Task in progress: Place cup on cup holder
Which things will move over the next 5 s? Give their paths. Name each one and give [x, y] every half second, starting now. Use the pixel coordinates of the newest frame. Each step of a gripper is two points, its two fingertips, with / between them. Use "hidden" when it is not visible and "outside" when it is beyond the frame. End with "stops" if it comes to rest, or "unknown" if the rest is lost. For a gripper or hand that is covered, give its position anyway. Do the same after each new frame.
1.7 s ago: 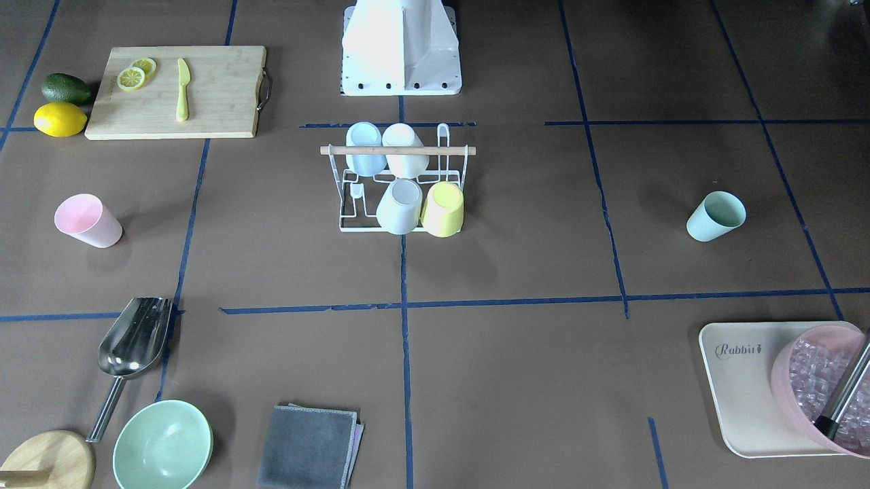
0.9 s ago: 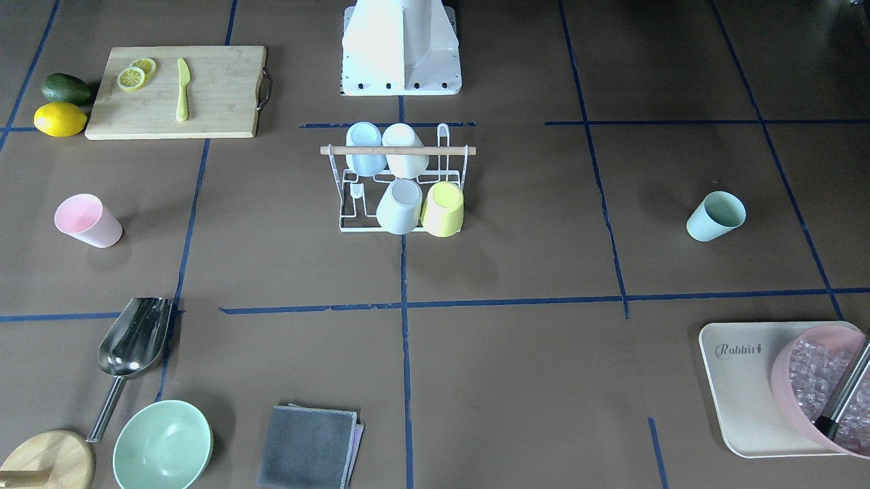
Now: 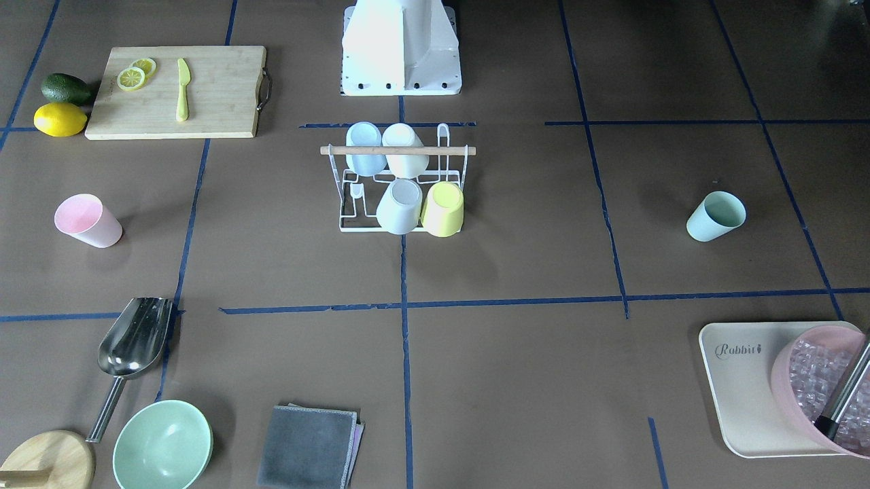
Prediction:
robot's left gripper: outside outside/[855, 172] [810, 209]/[756, 200] [767, 218]/[716, 208] [752, 230]/[703, 220] [747, 246]/[698, 238] [737, 242]/[690, 236] [729, 235]/[683, 230] [731, 229]/[685, 225] [734, 220]/[688, 217] [731, 212]/[685, 209]
robot's right gripper: outside outside outside outside [44, 261]/outside [68, 254]/[13, 251] [85, 248]/[32, 246] [100, 242]/[49, 241] [114, 235]/[65, 233] [122, 230]/[74, 230] [124, 224]/[77, 225]

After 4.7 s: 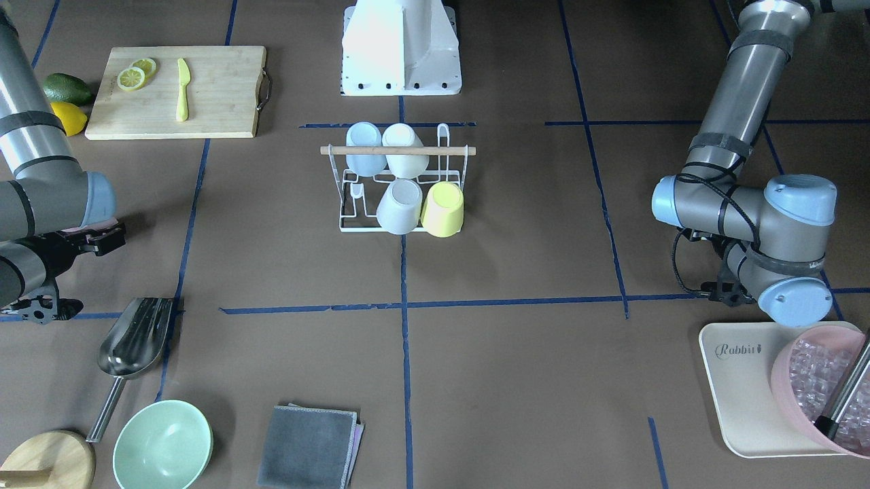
pink cup: [88, 220] hidden hidden hidden hidden [62, 238] [94, 259] [109, 277] [124, 294] [139, 312] [159, 307]
mint green cup: hidden hidden hidden hidden hidden [710, 237] [688, 238] [655, 201] [623, 164] [590, 127] [541, 98]
robot's left gripper: [732, 216]/[687, 213] [731, 210]/[685, 208] [721, 207]/[687, 205] [733, 212]/[699, 209] [739, 226]/[703, 215] [718, 250]/[683, 231] [695, 256]/[661, 230] [668, 248]/[634, 217] [609, 201]/[582, 165] [583, 161]/[560, 124] [534, 136]/[512, 103]
robot's right gripper: [122, 228]/[75, 228] [126, 223]/[78, 224] [123, 221]/[88, 222] [114, 232]/[77, 233] [95, 243]/[54, 248] [100, 249]/[57, 259] [138, 275]/[96, 288] [170, 291]/[130, 314] [177, 296]/[138, 323] [180, 304]/[143, 342] [188, 306]/[152, 350]

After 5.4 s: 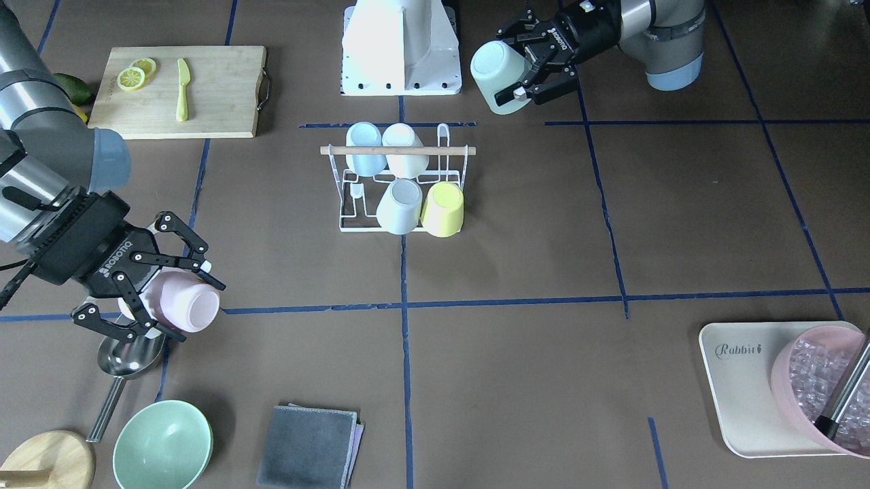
pink cup: [175, 300] [238, 259] [293, 227] [329, 217] [362, 198] [377, 181] [371, 172] [366, 166] [362, 172] [358, 178] [355, 182]
mint green cup: [502, 76] [479, 75] [461, 79] [453, 95] [450, 105] [448, 110] [445, 116] [442, 122] [442, 131] [443, 139] [443, 144]
robot's left gripper: [493, 104]/[475, 73] [462, 88]/[444, 58] [456, 106]/[436, 77] [447, 122]/[425, 93] [447, 129]/[425, 102] [444, 137]/[422, 110] [438, 147]/[417, 119] [440, 145]/[419, 118] [442, 148]/[421, 120] [450, 151]/[421, 114] [451, 144]/[421, 105]
robot's right gripper: [223, 294]/[187, 340] [297, 254]/[265, 300] [337, 204]/[309, 253] [364, 195]/[345, 243] [394, 180]/[381, 222] [412, 154]/[403, 193] [392, 146]/[384, 184] [394, 142]/[387, 179] [391, 141]/[384, 178] [382, 137]/[371, 188] [376, 144]/[362, 198]

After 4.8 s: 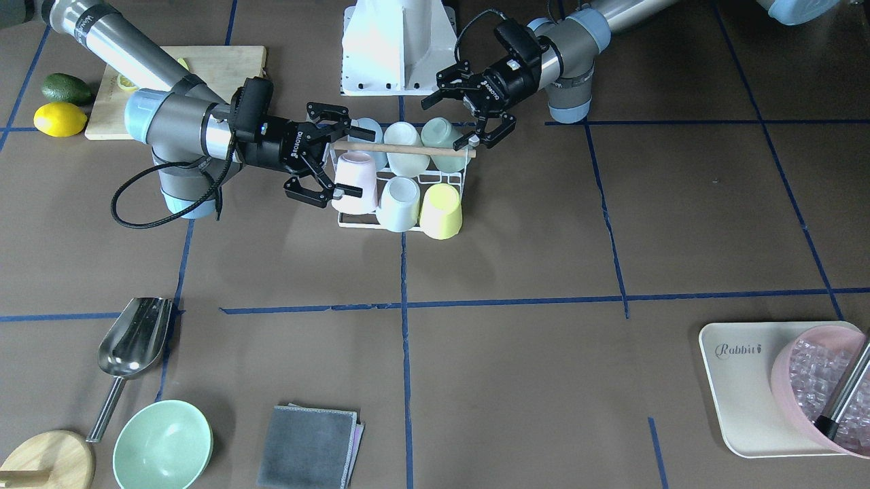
robot's left gripper: [451, 148]/[421, 110] [457, 139]/[424, 100] [485, 175]/[442, 137] [571, 248]/[518, 209] [643, 239]/[585, 210] [682, 225]/[625, 207] [779, 230]/[725, 223] outside/[843, 207] outside outside outside
robot's right gripper: [379, 140]/[366, 193] [368, 164]/[350, 223] [364, 213]/[332, 275] [341, 250]/[294, 303] [285, 276]/[228, 313] [204, 285]/[142, 317] [74, 281]/[5, 313] outside outside outside outside

